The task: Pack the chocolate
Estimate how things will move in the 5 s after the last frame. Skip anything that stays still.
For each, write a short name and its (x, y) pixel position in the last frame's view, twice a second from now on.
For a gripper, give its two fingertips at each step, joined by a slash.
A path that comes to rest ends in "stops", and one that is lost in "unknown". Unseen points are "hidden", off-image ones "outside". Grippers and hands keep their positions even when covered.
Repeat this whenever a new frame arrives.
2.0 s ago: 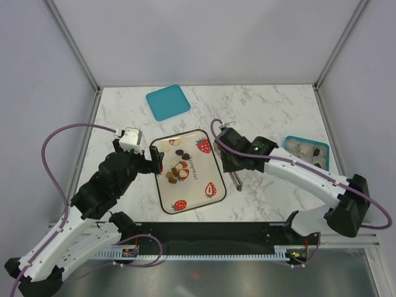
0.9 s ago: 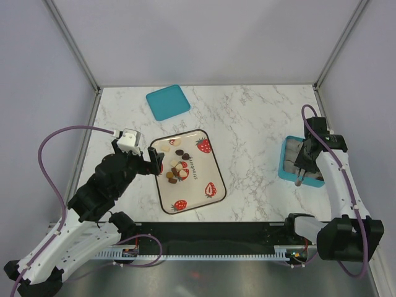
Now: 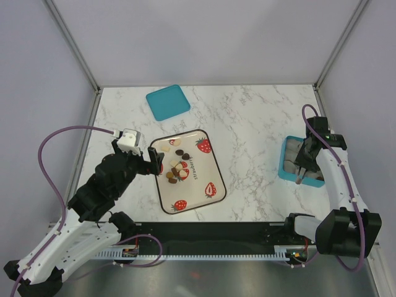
metal tongs: (304, 166) (304, 165) (305, 154) (241, 156) (209, 164) (201, 170) (207, 171) (222, 169) (269, 169) (295, 173) (302, 177)
dark round chocolate: (186, 157) (186, 157) (186, 157) (186, 157) (186, 157) (186, 156) (191, 155) (210, 150) hidden hidden hidden
robot's right gripper: (299, 168)/(306, 171) (299, 167)/(307, 171) (297, 155)/(306, 159) (234, 156)/(242, 155) (206, 166)/(215, 162) (197, 173)/(206, 168) (203, 173)/(208, 170) (216, 173)/(221, 171) (269, 164)/(274, 165) (293, 175)/(298, 178) (298, 182)/(304, 184)

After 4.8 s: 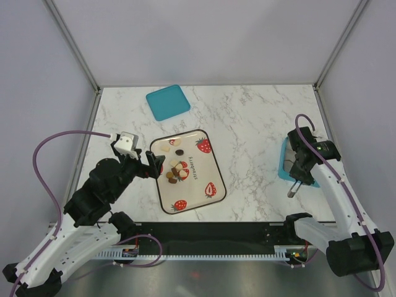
metal tongs: (302, 177) (303, 178) (303, 178) (302, 167) (284, 159) (238, 166) (208, 179) (205, 183) (204, 185) (205, 185) (213, 183)
white round chocolate: (183, 173) (183, 173) (183, 173) (183, 173) (183, 173) (183, 173) (183, 173) (183, 173) (182, 173) (184, 172) (193, 168)
robot's left gripper: (142, 149)/(164, 155) (142, 149)/(164, 155) (142, 149)/(164, 155) (142, 149)/(164, 155) (140, 149)/(163, 155) (138, 148)/(160, 152) (131, 148)/(155, 150) stops
robot's right gripper: (298, 180)/(303, 183) (297, 181)/(303, 184) (296, 180)/(303, 184) (298, 176)/(306, 180) (283, 158)/(292, 161) (230, 160)/(238, 159) (204, 187)/(213, 181) (200, 190)/(208, 182) (200, 190)/(207, 183) (200, 189)/(205, 183) (206, 187)/(211, 183)

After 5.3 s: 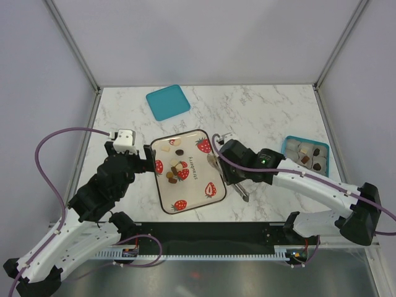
metal tongs: (228, 178) (260, 175) (288, 173) (289, 178) (289, 179) (289, 177) (273, 170) (253, 161) (216, 172) (197, 187) (195, 191)
white round chocolate: (211, 158) hidden hidden hidden hidden hidden hidden hidden (288, 166) stops
robot's right gripper: (225, 179)/(231, 176) (266, 171)/(273, 172) (287, 173)/(294, 175) (287, 179)/(294, 181) (286, 180)/(294, 183) (285, 179)/(294, 182) (286, 173)/(296, 176) (269, 154)/(278, 156) (207, 176)/(215, 171) (190, 194)/(197, 187) (190, 196)/(197, 188)

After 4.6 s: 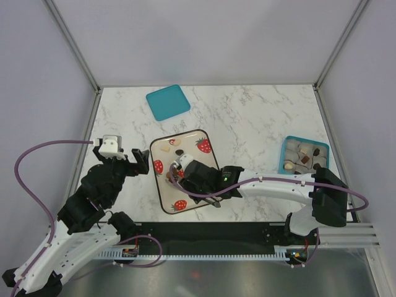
metal tongs: (196, 190) (195, 191) (198, 191) (221, 175) (256, 160) (287, 159) (294, 161) (293, 163) (294, 161) (297, 153) (254, 153)
brown square chocolate: (173, 181) (173, 180) (175, 179) (202, 158) hidden hidden hidden hidden hidden (286, 157) hidden
robot's right gripper: (190, 195)/(197, 188) (190, 196)/(197, 189) (192, 195)/(196, 191) (209, 182)/(213, 179) (266, 152)/(272, 153) (291, 159)/(297, 160) (291, 164)/(295, 166) (290, 165)/(296, 167) (289, 164)/(297, 168) (291, 151)/(299, 154) (249, 153)/(257, 153)

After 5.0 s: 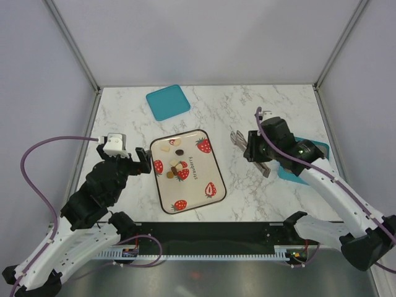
metal tongs: (250, 153) (214, 176) (190, 189) (186, 189) (184, 189) (185, 185) (224, 163) (265, 151) (293, 153) stops
round caramel-colored chocolate: (170, 175) (170, 175) (169, 175) (168, 173) (165, 173) (165, 167) (211, 141) hidden hidden hidden hidden
robot's right gripper: (245, 155)/(252, 154) (198, 189)/(205, 184) (186, 193)/(193, 189) (182, 193)/(189, 188) (179, 191)/(186, 186) (182, 189)/(187, 185) (207, 166)/(213, 164) (275, 151)/(282, 152) (290, 153)/(296, 156) (289, 155)/(295, 158) (288, 156)/(295, 159)

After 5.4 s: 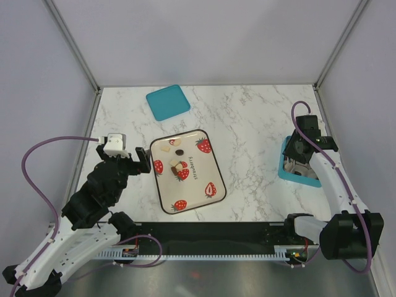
metal tongs: (292, 155) (292, 154) (291, 150) (278, 142) (258, 127) (248, 122) (247, 130) (245, 134) stops
robot's left gripper: (125, 149)/(149, 150) (125, 149)/(149, 150) (125, 149)/(149, 150) (138, 149)/(161, 151) (158, 148)/(179, 149) (153, 151)/(173, 152) (151, 153)/(172, 154) (155, 155)/(176, 155) (157, 131)/(180, 130) (173, 109)/(185, 114) (174, 108)/(184, 114)
robot's right gripper: (287, 155)/(295, 158) (288, 155)/(296, 158) (289, 148)/(297, 152) (273, 140)/(282, 142) (251, 127)/(259, 128) (244, 122)/(254, 122) (241, 133)/(252, 132) (239, 140)/(254, 138) (235, 135)/(255, 135) (239, 142)/(257, 141) (241, 148)/(259, 148)

